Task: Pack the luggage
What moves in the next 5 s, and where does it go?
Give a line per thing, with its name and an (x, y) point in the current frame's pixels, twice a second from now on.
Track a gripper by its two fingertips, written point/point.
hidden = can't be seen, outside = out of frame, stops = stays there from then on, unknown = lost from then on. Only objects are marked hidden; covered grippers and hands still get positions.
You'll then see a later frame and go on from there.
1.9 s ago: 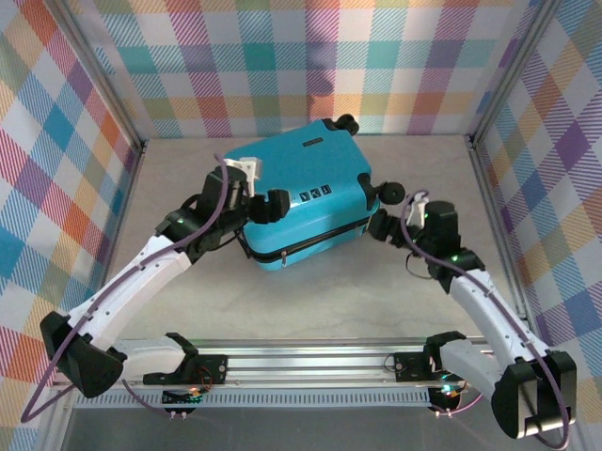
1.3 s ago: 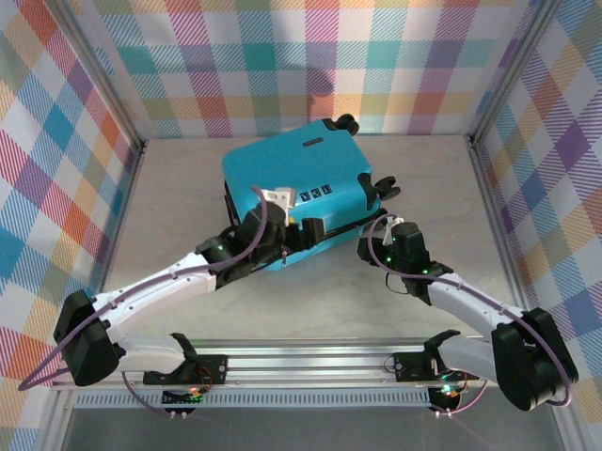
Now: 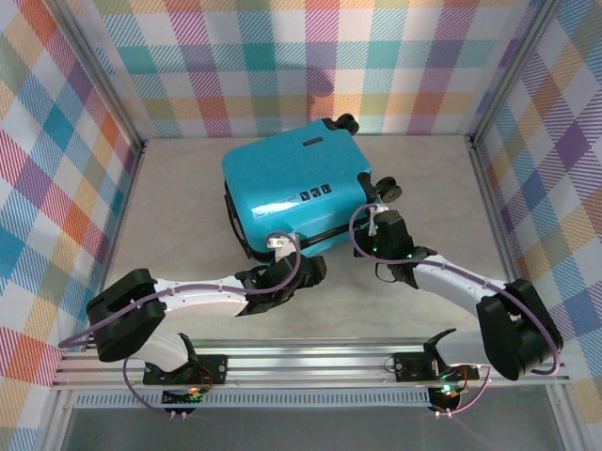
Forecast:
turquoise wheeled suitcase: (300, 193) (303, 183) (305, 178) (308, 174) (310, 171) (310, 170) (310, 170) (309, 170) (303, 171) (294, 173) (291, 173)
robot's left gripper: (295, 263)/(319, 260) (270, 246)/(294, 239) (244, 219)/(269, 212) (281, 169)/(309, 169) (349, 159)/(376, 164) (395, 160)/(417, 164) (404, 164)/(424, 166) (393, 164)/(416, 166) (381, 168)/(406, 170) (370, 173)/(396, 175) (366, 175)/(392, 176)
robot's right gripper: (358, 234)/(359, 234) (375, 224)/(376, 224) (369, 218)/(370, 218) (369, 219)/(369, 220) (369, 220)/(369, 220) (369, 221)/(369, 221) (369, 221)/(369, 221) (373, 222)/(373, 222) (392, 222)/(392, 222) (360, 241)/(360, 241) (349, 240)/(360, 238)

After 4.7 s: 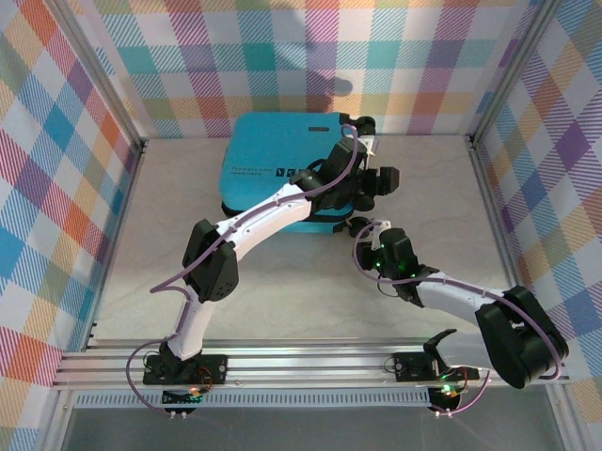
robot's left gripper: (368, 174)/(394, 176) (366, 175)/(391, 176) (363, 172)/(390, 173) (357, 163)/(383, 162) (355, 163)/(382, 163) (351, 161)/(379, 162) (358, 161)/(385, 162) (358, 166)/(385, 167) stops
robot's right gripper: (355, 245)/(359, 244) (345, 235)/(358, 232) (342, 230)/(344, 229) (349, 227)/(349, 227) (357, 224)/(357, 224) (346, 228)/(355, 225) (346, 226)/(346, 226) (353, 223)/(353, 223) (348, 226)/(357, 223) (347, 223)/(349, 223) (345, 222)/(350, 221)

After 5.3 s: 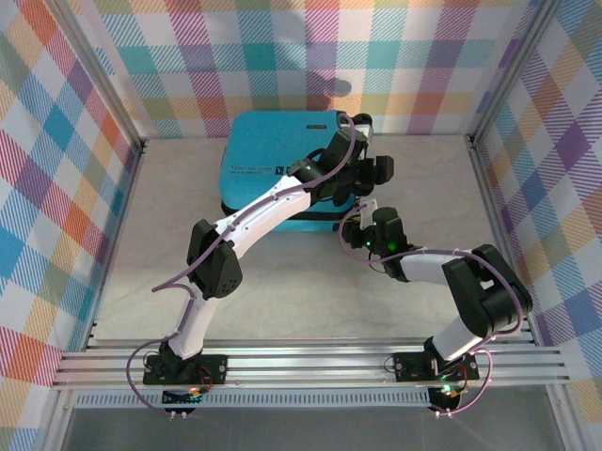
robot's left gripper: (361, 165)/(387, 165) (360, 164)/(387, 165) (360, 164)/(386, 165) (360, 164)/(387, 165) (360, 164)/(386, 165) (358, 164)/(384, 164) (349, 158)/(376, 157) (350, 159)/(377, 167) (371, 166)/(396, 175) (378, 168)/(402, 177) (382, 169)/(406, 178)
robot's right gripper: (342, 223)/(350, 220) (339, 223)/(347, 221) (336, 224)/(346, 221) (344, 232)/(353, 230) (340, 222)/(346, 221) (347, 220)/(348, 220) (359, 209)/(359, 209) (355, 212)/(355, 212) (353, 215)/(353, 215) stops

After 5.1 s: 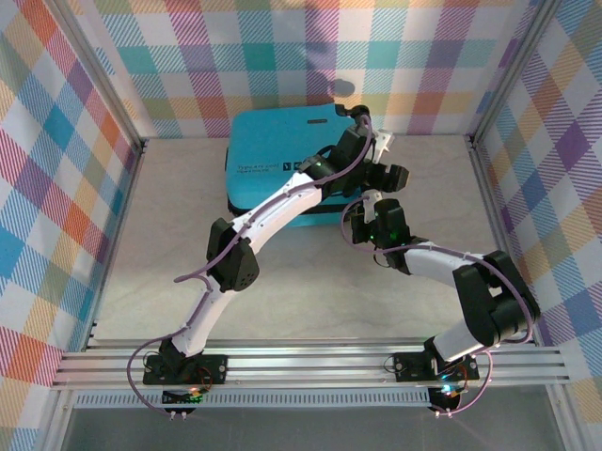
turquoise wheeled suitcase: (295, 167) (293, 166) (292, 165) (293, 165) (292, 166) (289, 168) (287, 168) (281, 166) (275, 165) (269, 164) (265, 164)
robot's left gripper: (381, 169)/(405, 178) (372, 168)/(397, 175) (356, 166)/(382, 171) (344, 173)/(372, 182) (357, 166)/(384, 177) (368, 171)/(395, 179) (364, 172)/(391, 178) (356, 167)/(383, 172) (348, 169)/(375, 172) (334, 177)/(361, 180) (304, 197)/(333, 202)
robot's right gripper: (353, 218)/(354, 218) (359, 215)/(360, 215) (362, 207)/(363, 207) (358, 213)/(358, 213) (352, 220)/(352, 220) (351, 223)/(351, 222) (358, 219)/(359, 219) (358, 210)/(358, 210) (353, 208)/(354, 208) (362, 199)/(363, 199) (367, 140)/(376, 140)

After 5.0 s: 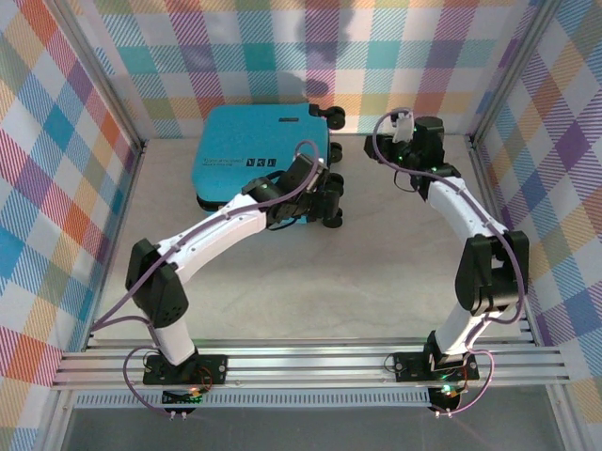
turquoise wheeled suitcase: (264, 164) (264, 164) (262, 167) (257, 179) (253, 191) stops
robot's left gripper: (301, 197)/(330, 202) (264, 213)/(294, 214) (240, 224)/(268, 221) (223, 221)/(253, 215) (238, 245)/(270, 241) (259, 245)/(291, 242) (262, 249)/(293, 242) (269, 246)/(291, 241) (269, 242)/(289, 236) (267, 240)/(286, 234) (267, 239)/(284, 234)
robot's right gripper: (365, 140)/(374, 140) (337, 166)/(347, 166) (326, 177)/(332, 176) (292, 212)/(295, 210) (297, 238)/(304, 232) (321, 256)/(330, 250) (305, 282)/(312, 273) (280, 282)/(287, 273) (270, 268)/(276, 260) (269, 261)/(274, 256) (272, 256)/(272, 256)

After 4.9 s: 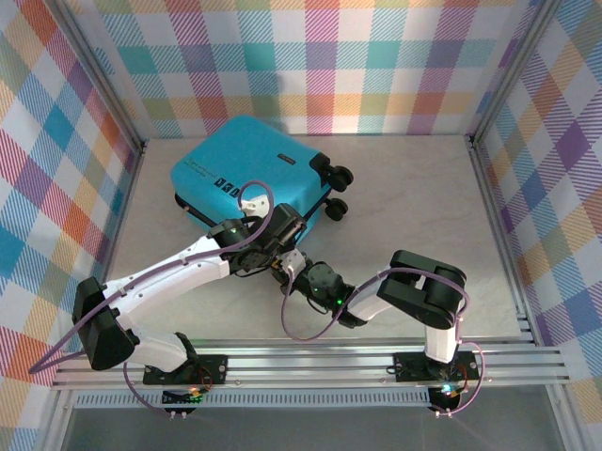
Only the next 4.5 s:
turquoise wheeled suitcase: (254, 189) (255, 188) (259, 187) (265, 187) (270, 186) (278, 191) (279, 192) (279, 192) (278, 192) (275, 194)
robot's left gripper: (267, 239)/(284, 234) (268, 237)/(284, 232) (270, 236)/(285, 231) (271, 237)/(284, 233) (251, 229)/(255, 228) (235, 218)/(243, 216) (271, 213)/(290, 214) (337, 236)/(355, 240) (322, 246)/(339, 249) (298, 247)/(315, 249)
robot's right gripper: (272, 257)/(272, 256) (276, 254)/(276, 253) (288, 246)/(288, 246) (328, 214)/(328, 214) (345, 205)/(346, 205) (355, 212)/(355, 212) (374, 199)/(392, 200) (383, 168)/(404, 172) (368, 175)/(384, 180) (349, 195)/(363, 198)

